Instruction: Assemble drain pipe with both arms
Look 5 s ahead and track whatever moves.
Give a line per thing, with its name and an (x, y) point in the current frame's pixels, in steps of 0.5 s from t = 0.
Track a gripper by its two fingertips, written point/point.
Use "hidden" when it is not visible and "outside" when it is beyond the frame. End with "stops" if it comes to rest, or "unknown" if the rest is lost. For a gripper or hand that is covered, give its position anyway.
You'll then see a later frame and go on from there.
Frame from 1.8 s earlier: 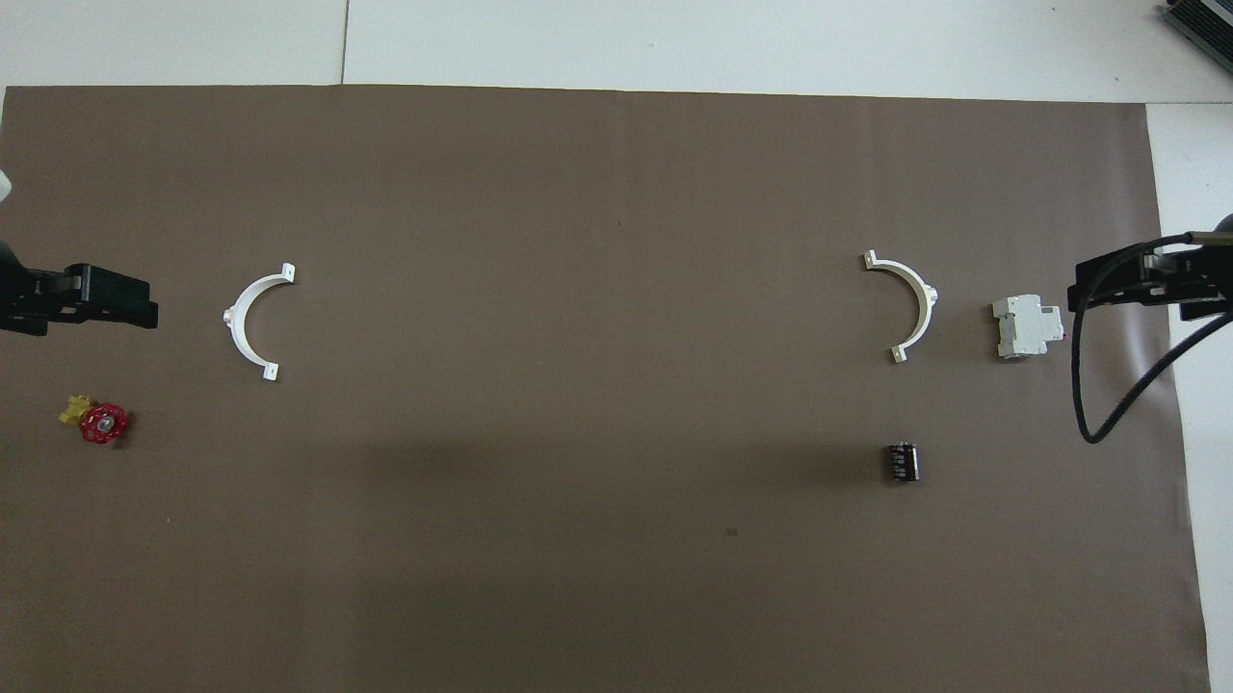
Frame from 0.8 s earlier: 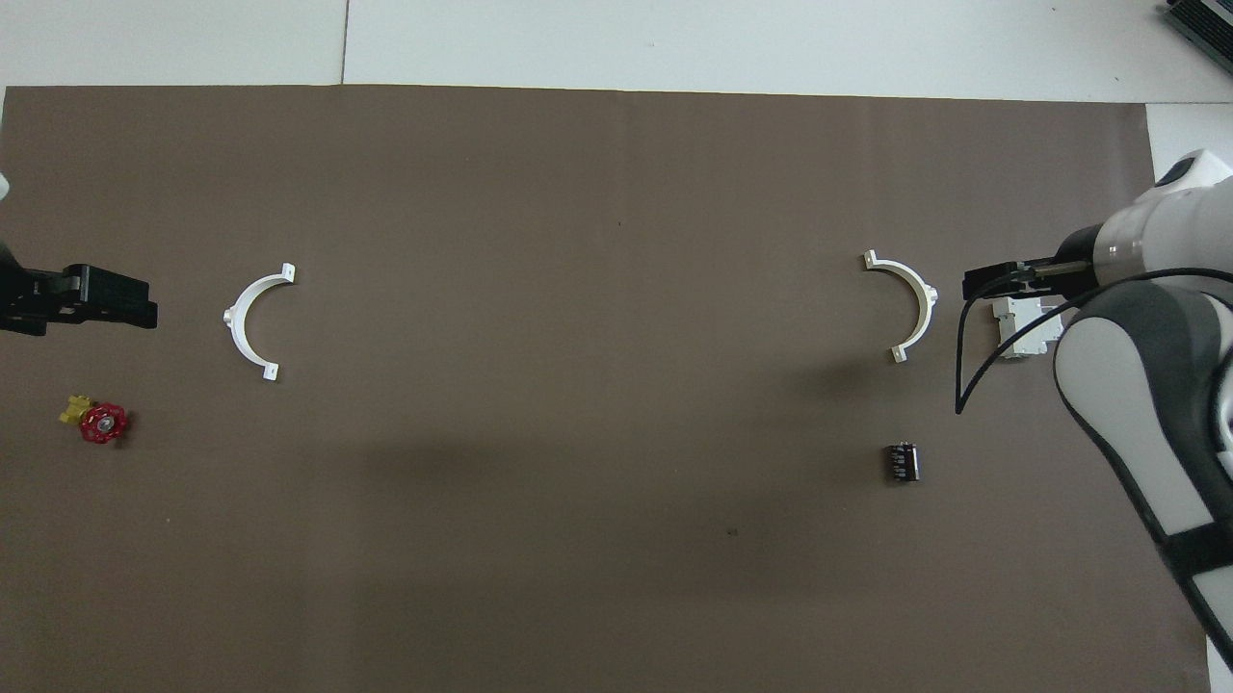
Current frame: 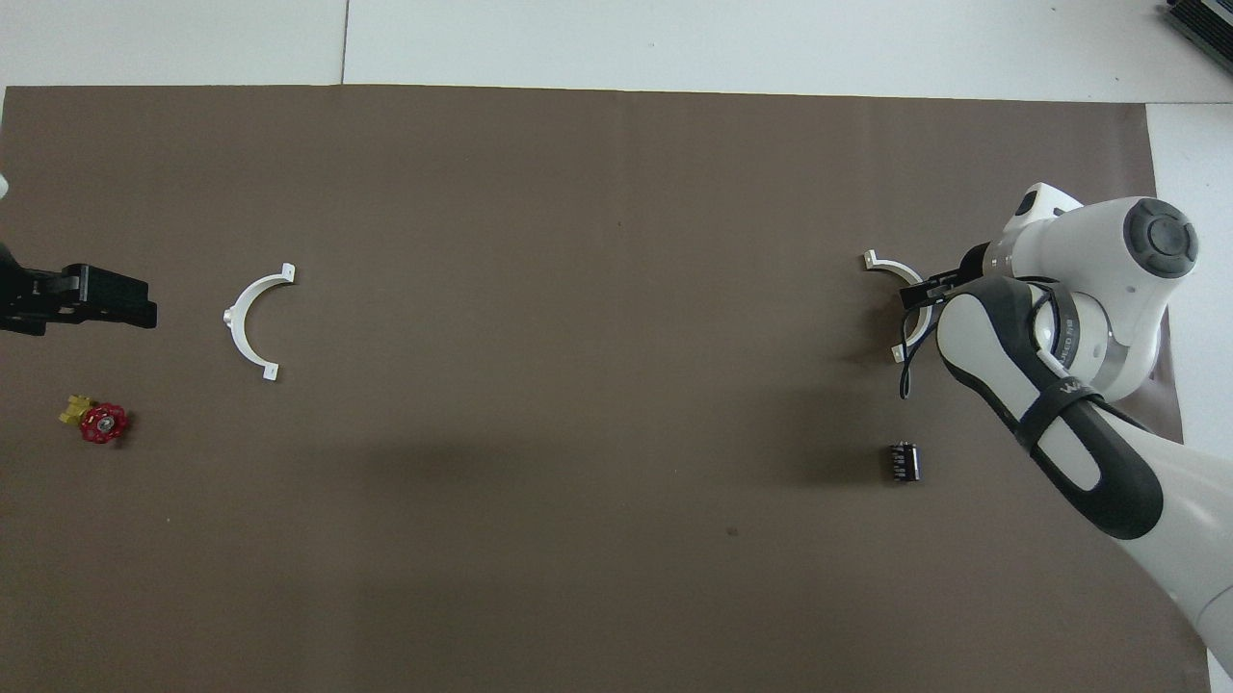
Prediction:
white half-ring pipe clamp: (904, 304) (899, 302) (799, 297) (701, 298) (638, 326) (638, 340) stops
robot's left gripper: (137, 311)/(31, 320) (137, 311)/(31, 320) (137, 311)/(31, 319) (138, 311)/(31, 319) (139, 311)/(33, 319) (143, 310)/(37, 318) (142, 310)/(36, 317) (142, 310)/(35, 317) (142, 310)/(36, 317) (137, 301)/(31, 311) (204, 294)/(117, 313)
robot's right gripper: (958, 275)/(908, 292) (937, 280)/(923, 286) (896, 250)/(882, 254) (716, 295)/(701, 296) (669, 318)/(654, 320) (668, 329)/(654, 331) (667, 336)/(651, 338) (709, 306)/(647, 314) (950, 261)/(867, 255) (1145, 296)/(1043, 286) (1180, 307)/(1074, 299)

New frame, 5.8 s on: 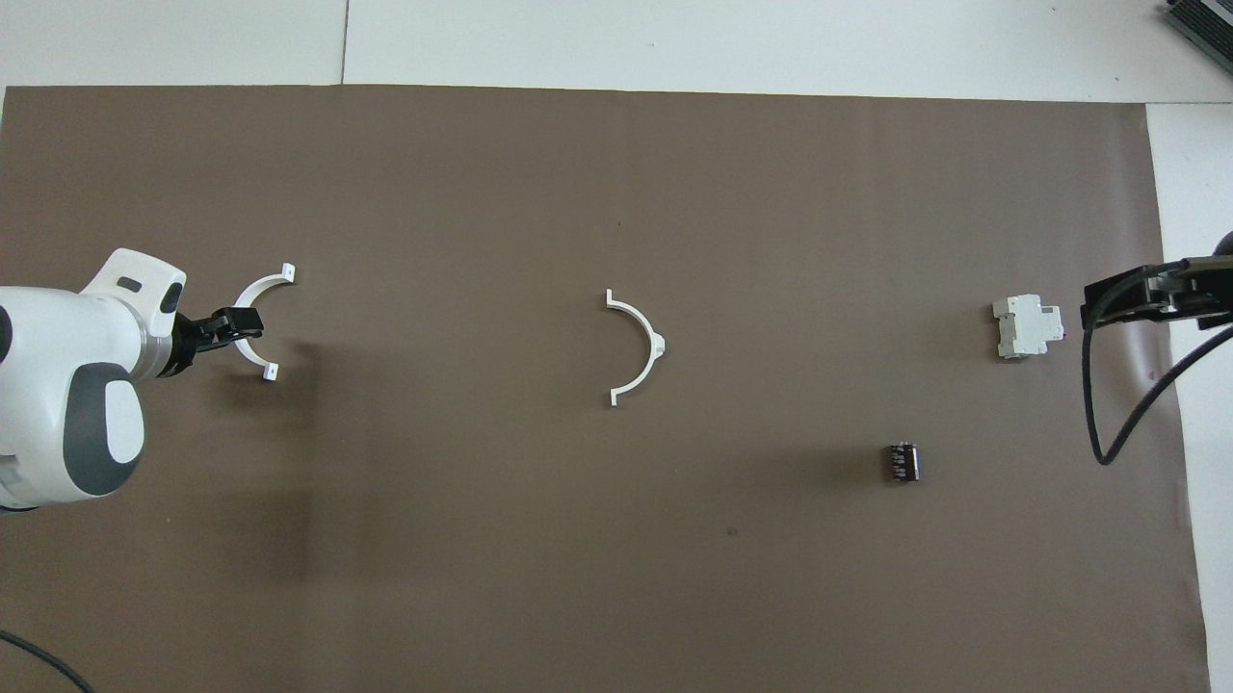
white half-ring pipe clamp: (258, 321) (258, 321) (259, 322) (273, 314) (349, 298) (486, 317) (549, 331) (569, 339) (583, 348) stops
robot's left gripper: (245, 324)/(180, 352) (255, 323)/(192, 350) (253, 325)/(207, 345) (238, 333)/(233, 335) (326, 304)/(321, 307) (477, 344)/(472, 347) (550, 354)/(546, 357) (553, 359)/(549, 362) (569, 373)/(565, 376) stops

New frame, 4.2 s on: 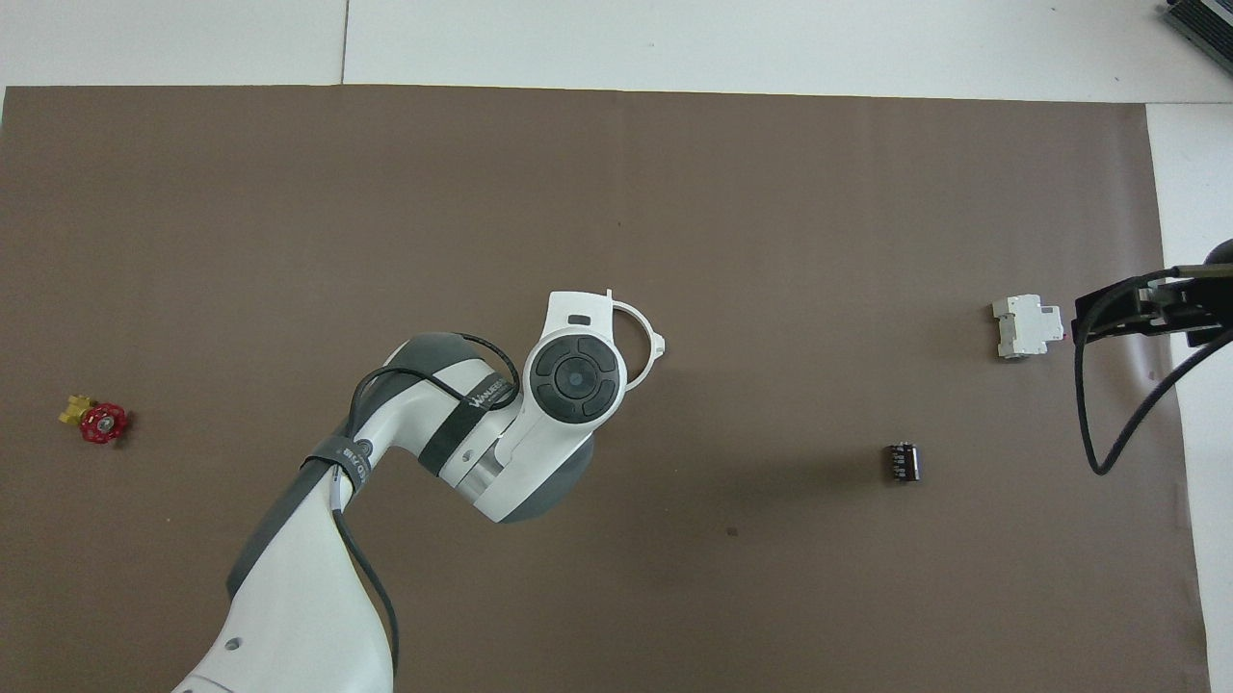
robot's left gripper: (570, 372)/(566, 375) (574, 368)/(570, 371) (576, 364)/(566, 372) (595, 348)/(544, 389) (564, 330)/(506, 367) (346, 285)/(257, 311) (144, 330)/(34, 341) (129, 350)/(15, 357) (83, 354)/outside (71, 355)/outside (80, 340)/outside

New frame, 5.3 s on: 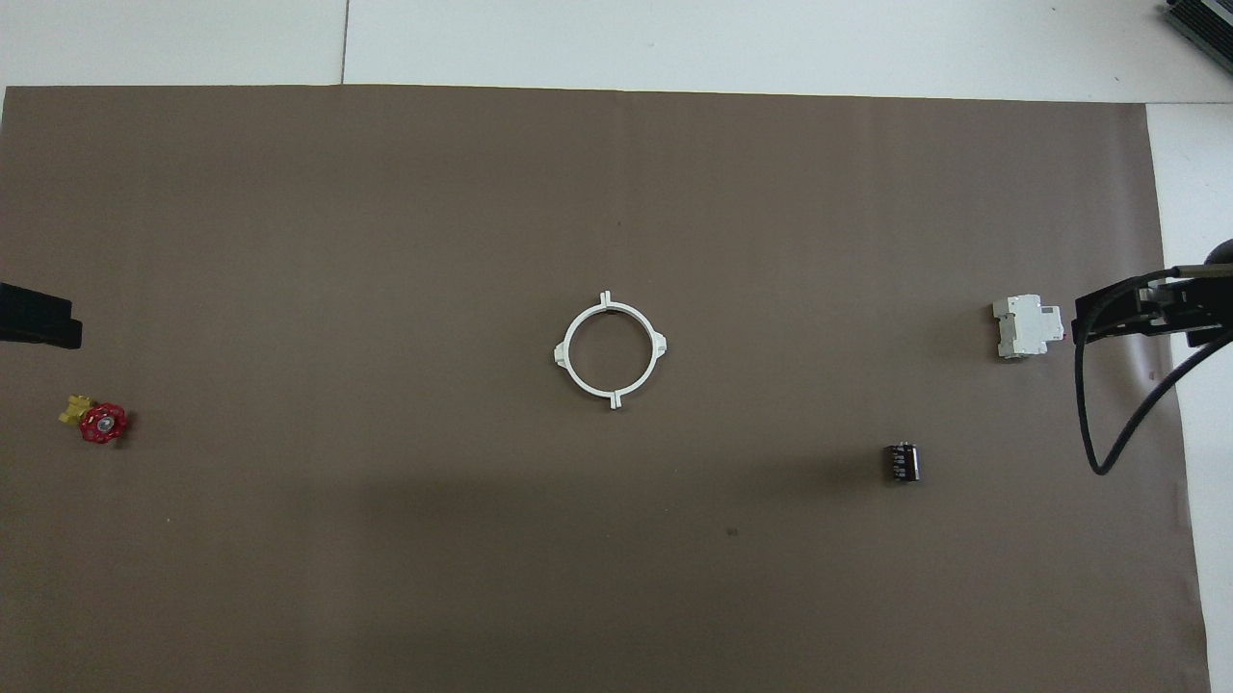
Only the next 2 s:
robot's left gripper: (59, 331)/outside (92, 330)/outside (102, 323)/outside (135, 327)/(22, 334) (138, 322)/(24, 327)

